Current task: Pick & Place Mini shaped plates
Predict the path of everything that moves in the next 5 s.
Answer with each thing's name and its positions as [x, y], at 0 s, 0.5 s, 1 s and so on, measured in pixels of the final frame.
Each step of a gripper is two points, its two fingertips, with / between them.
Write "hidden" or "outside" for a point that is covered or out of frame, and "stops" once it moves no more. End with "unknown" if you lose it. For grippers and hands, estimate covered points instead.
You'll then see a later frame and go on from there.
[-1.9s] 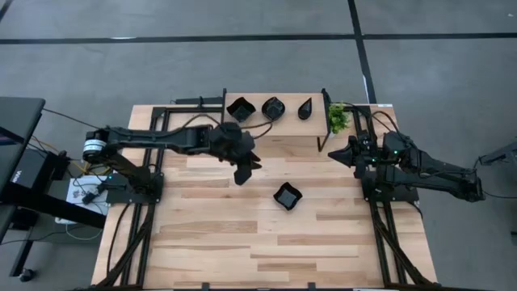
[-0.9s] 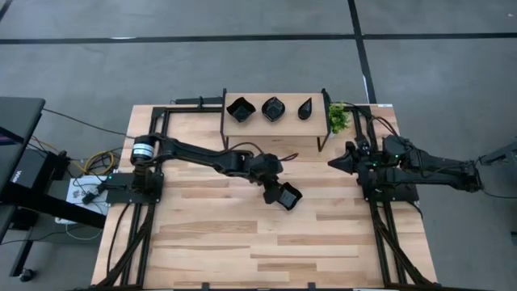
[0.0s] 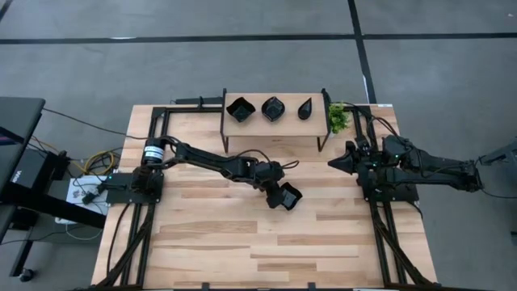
black square mini plate: [288, 196] [287, 196] [286, 196] [284, 189] [280, 174] [241, 132] [239, 106] [240, 100] [239, 103] stops
robot's left gripper: [279, 186]/[282, 192] [278, 188]/[280, 194] [278, 190]/[279, 193] [280, 191]/[280, 191] [274, 167]/[274, 167] [232, 126]/[232, 126] [227, 104]/[227, 104] [232, 95]/[232, 95] [231, 101]/[231, 101] stops

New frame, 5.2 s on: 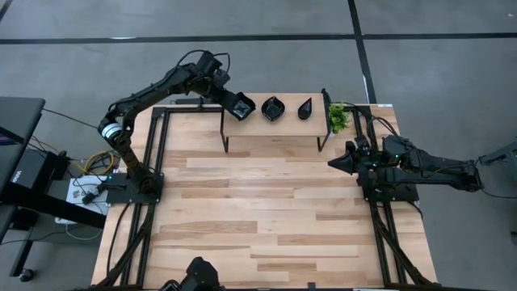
robot's left gripper: [233, 102]/[233, 103] [233, 102]/[235, 103] [227, 94]/[232, 98] [229, 133]/[230, 139] [213, 159]/[212, 166] [193, 161]/[191, 168] [201, 166]/[200, 173] [201, 163]/[200, 170] stops

